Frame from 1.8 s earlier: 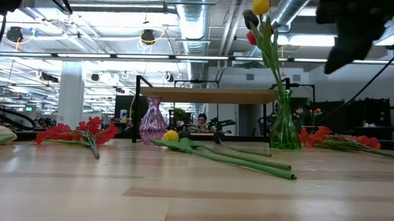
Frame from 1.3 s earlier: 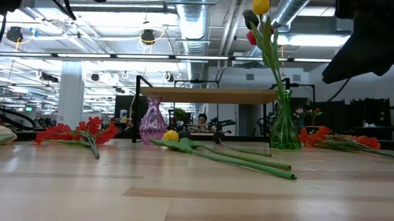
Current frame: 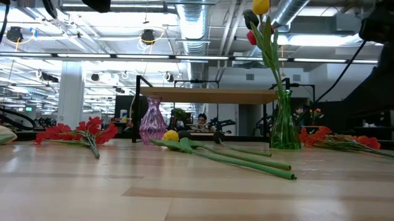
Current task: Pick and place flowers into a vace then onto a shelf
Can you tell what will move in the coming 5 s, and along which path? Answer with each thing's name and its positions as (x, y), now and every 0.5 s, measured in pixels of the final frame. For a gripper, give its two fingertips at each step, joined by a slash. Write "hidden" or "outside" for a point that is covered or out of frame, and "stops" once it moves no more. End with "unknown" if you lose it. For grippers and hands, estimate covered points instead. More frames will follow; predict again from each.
orange-red flower bunch: (340, 142) (340, 142) (340, 142) (340, 142) (340, 142) (339, 142) (336, 140) (335, 130) (329, 100) (320, 67) (313, 43)
robot's right gripper: (337, 113)/(337, 116) (362, 133)/(366, 135) (369, 123)/(378, 124) (361, 132)/(373, 131) (357, 148)/(368, 147) (359, 157)/(369, 156) (363, 156)/(364, 156) (371, 143)/(371, 143) (358, 96)/(358, 96) (334, 75)/(334, 75) (323, 48)/(323, 48)

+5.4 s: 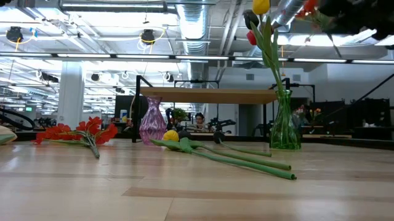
orange-red flower bunch: (318, 17) (308, 4) (302, 0) hidden hidden hidden hidden hidden (305, 0) (311, 0) (312, 0)
robot's right gripper: (327, 29)/(327, 29) (327, 12)/(327, 12) outside outside outside outside outside outside outside outside outside

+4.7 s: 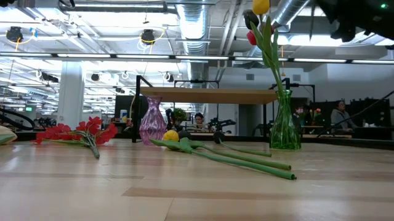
orange-red flower bunch: (315, 0) (311, 0) (326, 0) hidden hidden (303, 0) (290, 0) (282, 0) (280, 0) (272, 0) (271, 0)

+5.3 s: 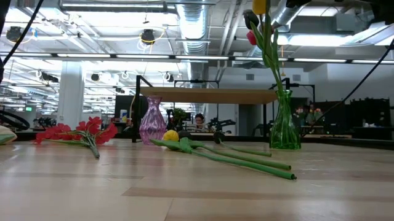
orange-red flower bunch: (271, 0) (273, 0) (279, 3) (286, 7) (292, 10) (289, 14) (288, 17) (286, 22) (286, 24) stops
robot's right gripper: outside outside outside outside (287, 17)/(287, 17) (283, 21)/(283, 21) (281, 27)/(281, 27) (281, 29)/(281, 29) stops

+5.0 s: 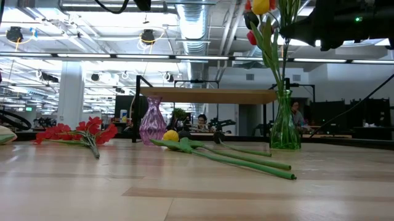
orange-red flower bunch: (288, 26) (288, 29) (288, 33) (289, 38) (290, 42) (291, 46) (292, 47) (291, 47) (289, 48) stops
robot's right gripper: (281, 31)/(282, 32) (280, 34)/(281, 35) (280, 35)/(281, 36) (280, 33)/(282, 35) (279, 33)/(282, 36) (280, 40)/(280, 40) (280, 40)/(280, 41) (276, 34)/(278, 37) (274, 40)/(277, 43) stops

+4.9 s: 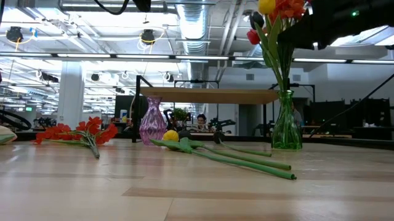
robot's left gripper: outside outside outside outside outside outside outside outside (138, 4)/outside outside outside
robot's right gripper: (274, 39)/(279, 43) (277, 39)/(281, 42) (280, 42)/(284, 45) (281, 47)/(284, 49) (286, 47)/(288, 49) (298, 40)/(298, 44) (310, 27)/(306, 31) (338, 28)/(327, 39) (362, 19)/(351, 40) (325, 65)/(333, 79) (282, 127)/(297, 126)

